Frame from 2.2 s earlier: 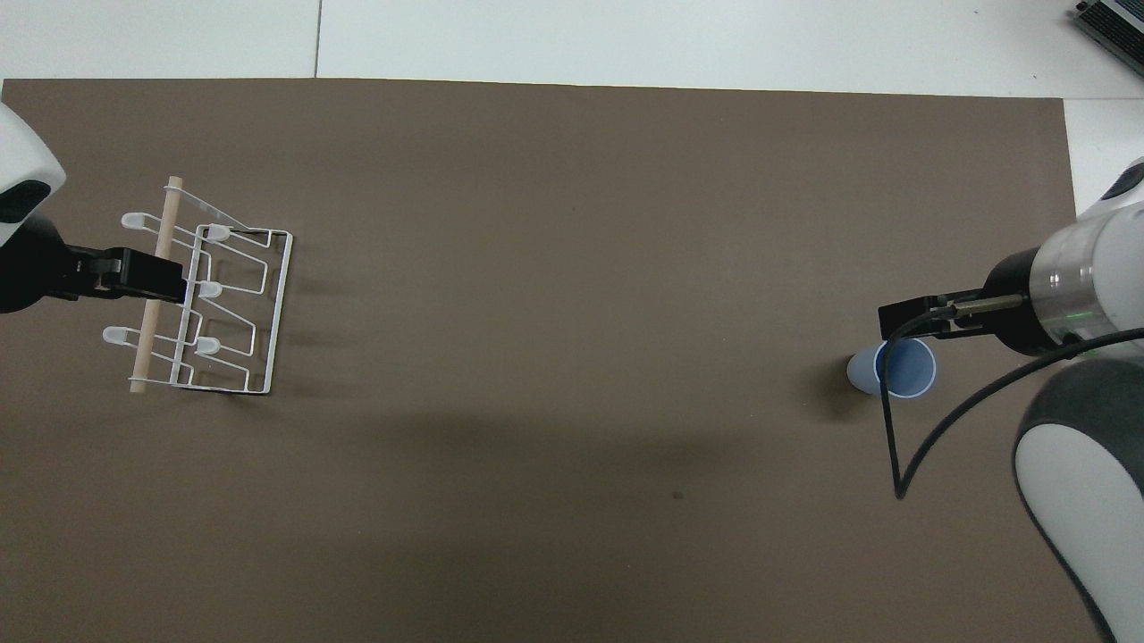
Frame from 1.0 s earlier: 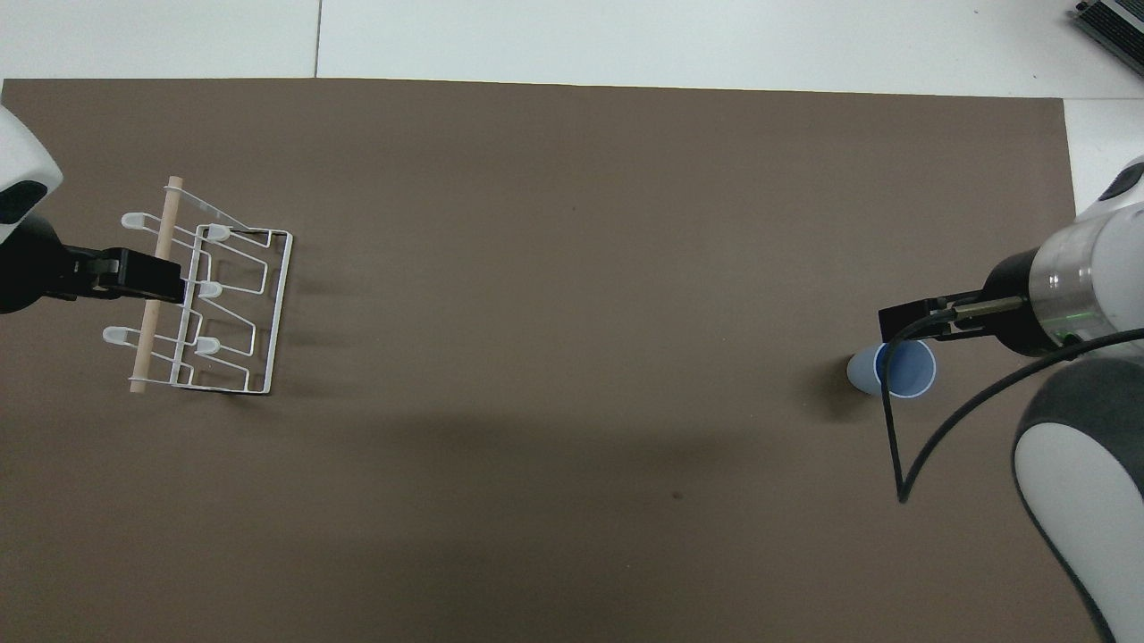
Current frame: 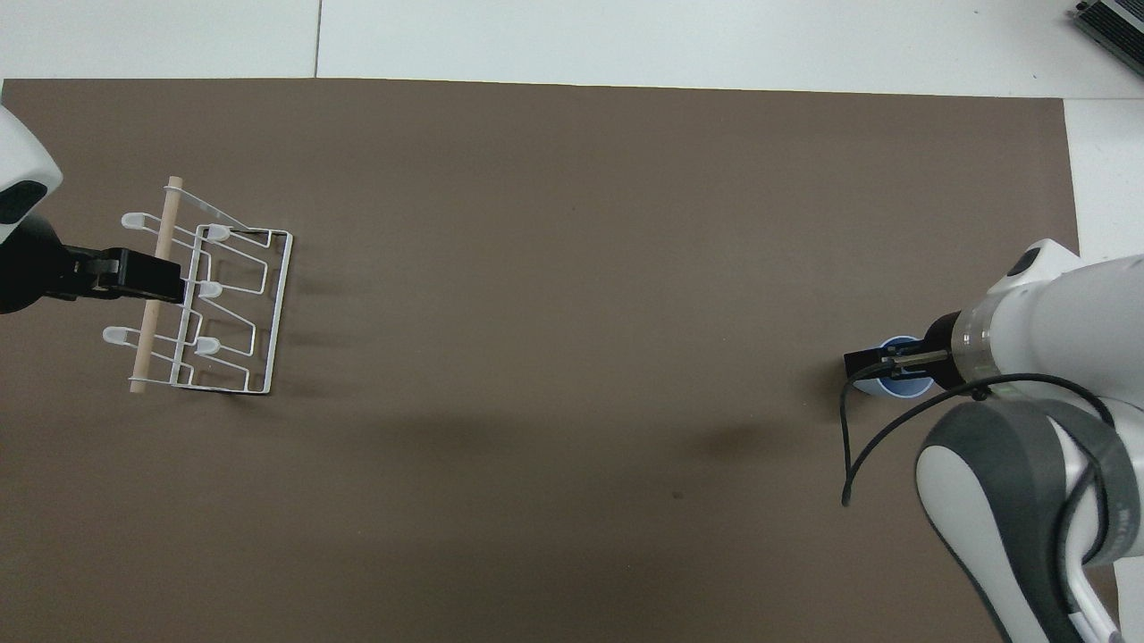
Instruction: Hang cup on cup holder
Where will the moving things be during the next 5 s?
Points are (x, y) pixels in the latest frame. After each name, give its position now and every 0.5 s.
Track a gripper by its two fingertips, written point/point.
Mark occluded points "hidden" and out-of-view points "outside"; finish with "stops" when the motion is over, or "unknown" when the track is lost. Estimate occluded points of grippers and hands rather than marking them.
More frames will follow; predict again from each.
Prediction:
light blue cup: (892, 370) (892, 370) (892, 370) (887, 361) (883, 338) (880, 307) (860, 283) (818, 262) (554, 337) (523, 352) (511, 381)
robot's left gripper: (171, 288)/(70, 286) (170, 288)/(70, 286) (169, 288)/(68, 286) (169, 288)/(68, 286) (169, 288)/(68, 286) (169, 288)/(69, 286) (185, 288)/(88, 287) (201, 289)/(105, 285) (219, 295)/(135, 261) (305, 349)/(260, 276) (340, 420)/(338, 327)
robot's right gripper: (905, 368)/(832, 376) (878, 359)/(811, 366) (870, 360)/(806, 367) (850, 363)/(838, 364) (859, 365)/(854, 366) (855, 307)/(851, 307) (839, 263)/(834, 263) (687, 271)/(683, 271) (534, 323)/(529, 322) (500, 341)/(496, 339) (500, 360)/(496, 357)

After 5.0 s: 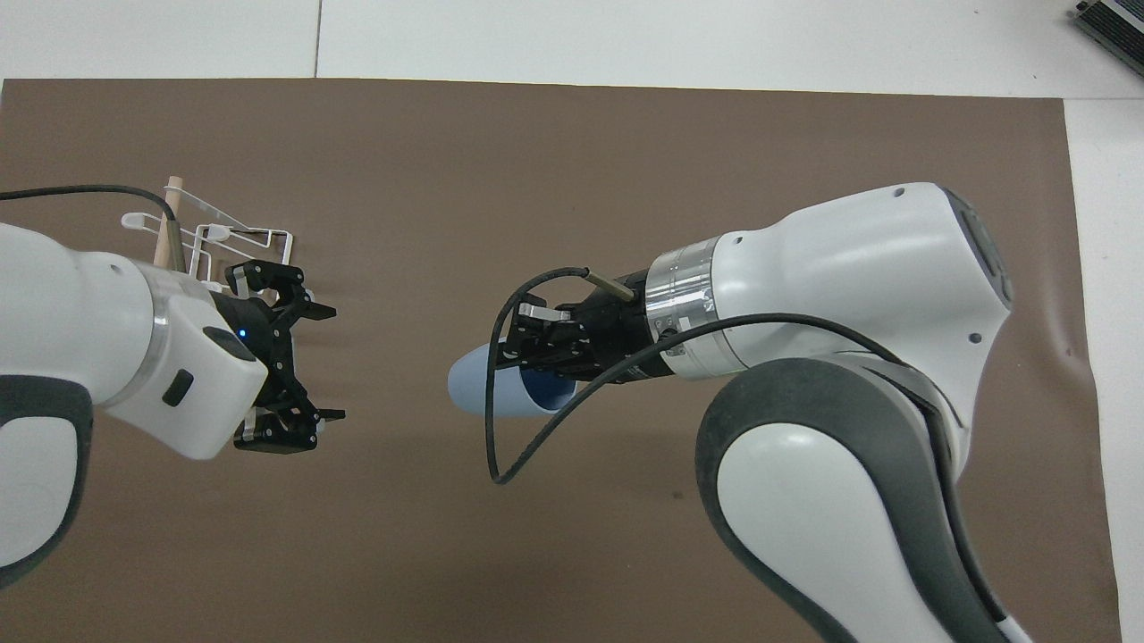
light blue cup: (511, 380) (509, 388) (509, 391) (508, 392) (507, 396) (510, 400) (513, 400) (518, 405) (514, 404) (502, 401) (390, 369)
robot's left gripper: (335, 415)/(331, 322) (412, 450)/(414, 360) (440, 440)/(438, 349) (481, 443)/(474, 353) (491, 445)/(476, 356) (496, 431)/(485, 366) (496, 432)/(486, 367) (501, 444)/(492, 379) (498, 442)/(488, 377) (457, 441)/(448, 377) (367, 417)/(358, 351)
robot's right gripper: (500, 359)/(496, 357) (496, 363)/(492, 361) (495, 364)/(491, 360) (489, 363)/(485, 360) (489, 363)/(485, 360) (491, 370)/(487, 366) (492, 371)/(486, 366) (521, 387)/(467, 336) (531, 392)/(466, 328) stops

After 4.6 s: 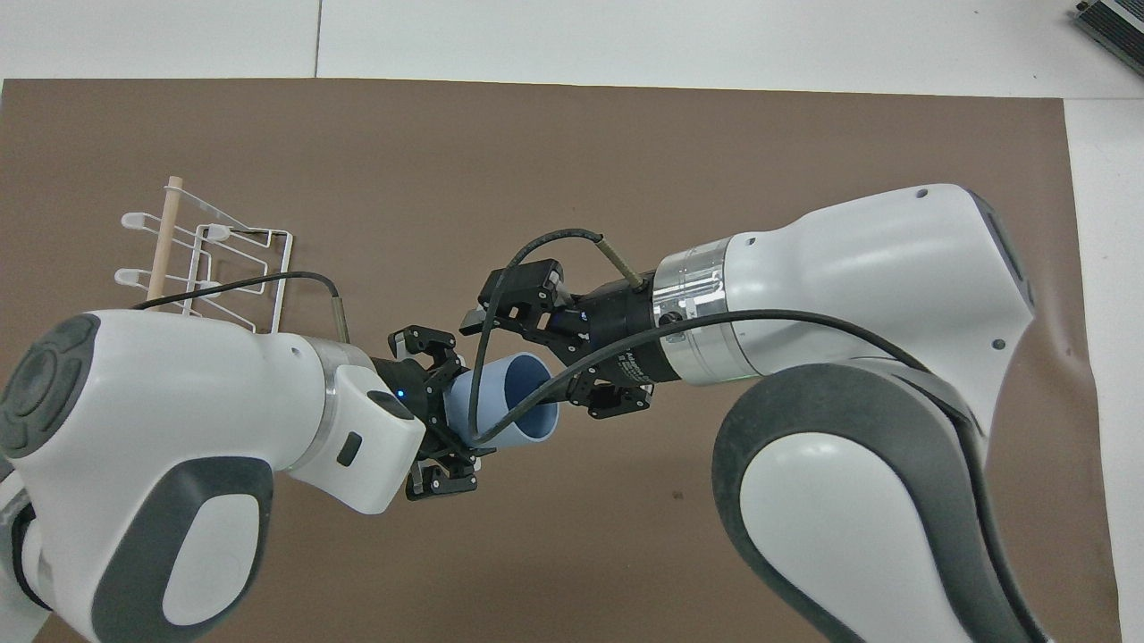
light blue cup: (499, 400) (362, 360) (285, 322) (207, 283) (184, 238) (220, 205) (223, 192) (191, 192) (161, 210) (150, 233) (160, 240)
robot's left gripper: (440, 439)/(431, 375) (348, 406)/(339, 339) (247, 380)/(237, 306) (149, 315)/(132, 235) (105, 265)/(85, 187) (191, 227)/(202, 162) (198, 201)/(222, 145) (124, 207)/(145, 149) (99, 234)/(116, 174) (92, 261)/(99, 200) (114, 260)/(123, 202)
robot's right gripper: (531, 390)/(465, 326) (534, 383)/(465, 326) (580, 355)/(501, 329) (661, 312)/(575, 306) (775, 295)/(684, 318) (930, 290)/(833, 306) (987, 325)/(892, 331) (1019, 336)/(926, 340) (1024, 333)/(932, 337) (1021, 332)/(929, 337) (998, 332)/(905, 341)

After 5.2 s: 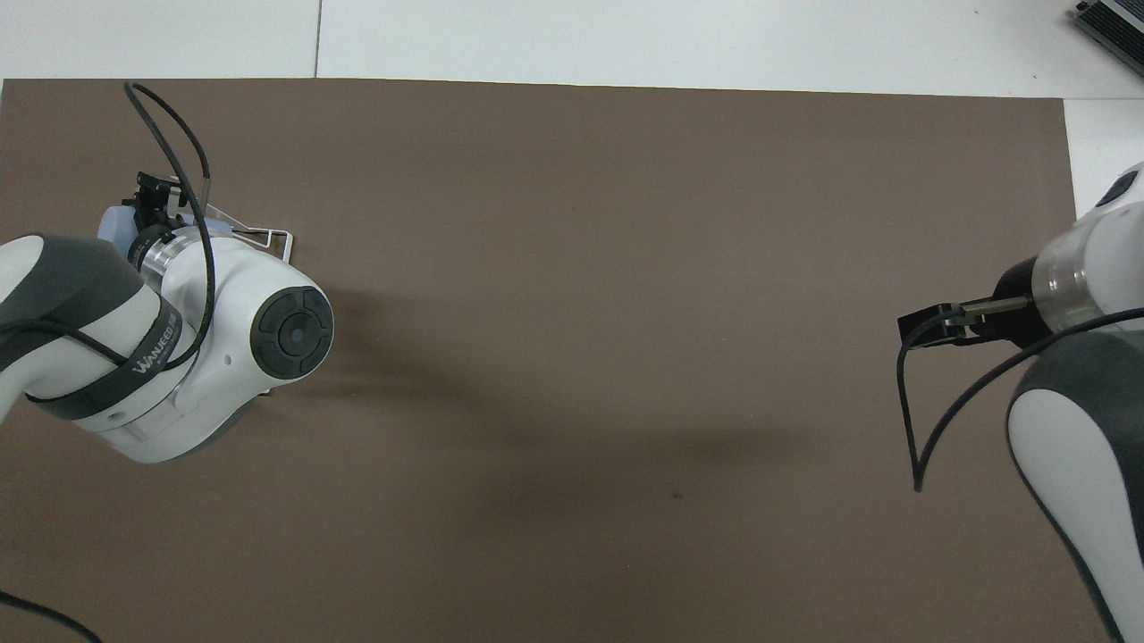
light blue cup: (164, 239) (169, 232) (167, 226) (168, 221) (168, 209) (190, 218) (240, 238) stops
robot's left gripper: (117, 257)/(125, 199) (122, 251)/(130, 194) (120, 246)/(127, 190) (124, 234)/(133, 178) (122, 225)/(131, 170) (114, 231)/(124, 164) (112, 234)/(125, 159) (115, 244)/(114, 164) (142, 289)/(121, 206) (171, 324)/(127, 247) (135, 327)/(59, 272)

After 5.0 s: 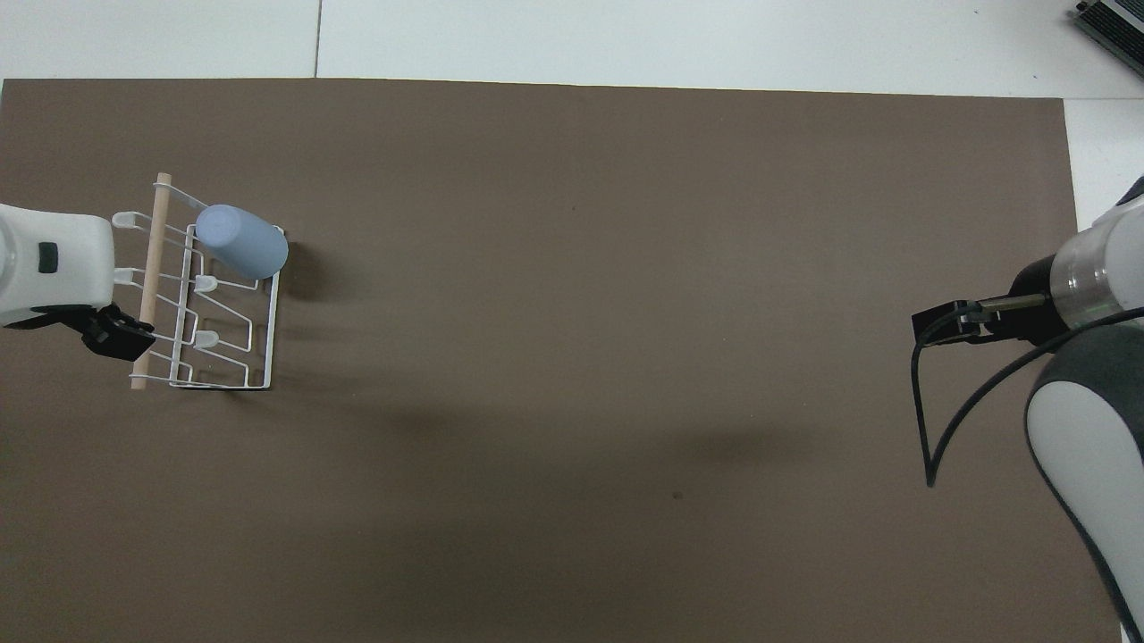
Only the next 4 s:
robot's left gripper: (137, 327)/(64, 270) (109, 315)/(15, 290) (75, 304)/outside (94, 319)/outside (89, 325)/outside (85, 319)/outside (107, 317)/(3, 299) (108, 321)/(6, 303) (109, 321)/(5, 313)

